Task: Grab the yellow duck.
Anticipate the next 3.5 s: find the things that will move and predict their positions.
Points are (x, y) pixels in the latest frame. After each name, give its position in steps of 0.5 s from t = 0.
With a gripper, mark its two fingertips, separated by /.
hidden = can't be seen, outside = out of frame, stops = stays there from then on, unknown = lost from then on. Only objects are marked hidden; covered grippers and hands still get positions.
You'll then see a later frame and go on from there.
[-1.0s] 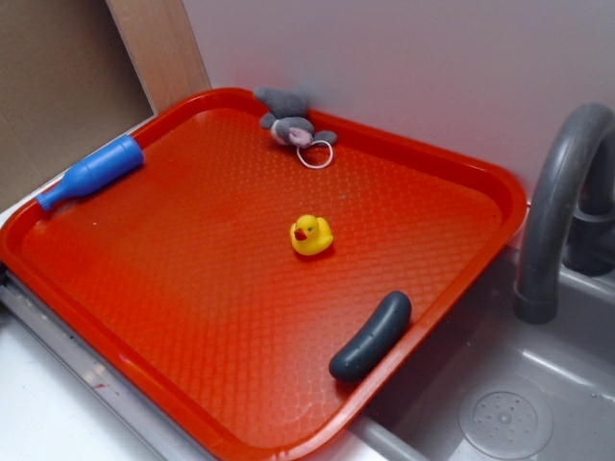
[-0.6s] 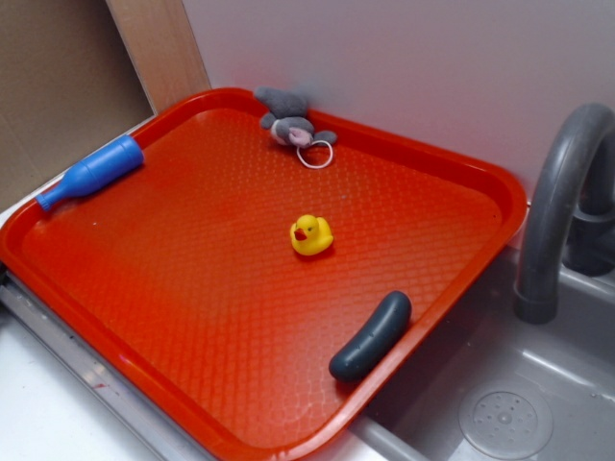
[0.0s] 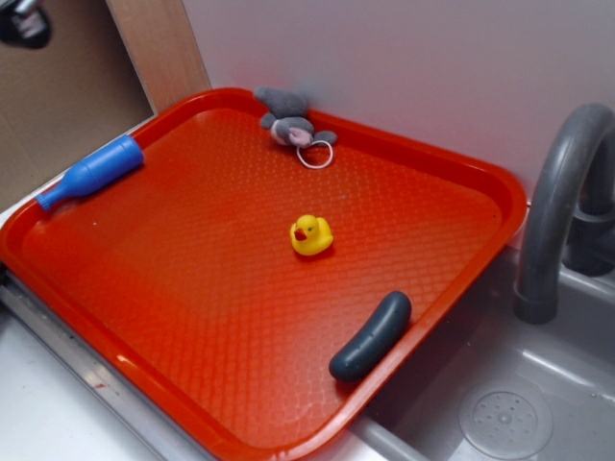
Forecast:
yellow rubber duck: (311, 235) (311, 235) (311, 235) (311, 235) (310, 238) (288, 222) (185, 136) (61, 49)
robot's right gripper: outside/(28, 27) (123, 39)/(183, 51) (215, 128)/(275, 148) (275, 193)/(330, 224) (289, 232)/(333, 265) (283, 233)/(322, 262) (177, 135)/(212, 149) (32, 36)/(69, 38)

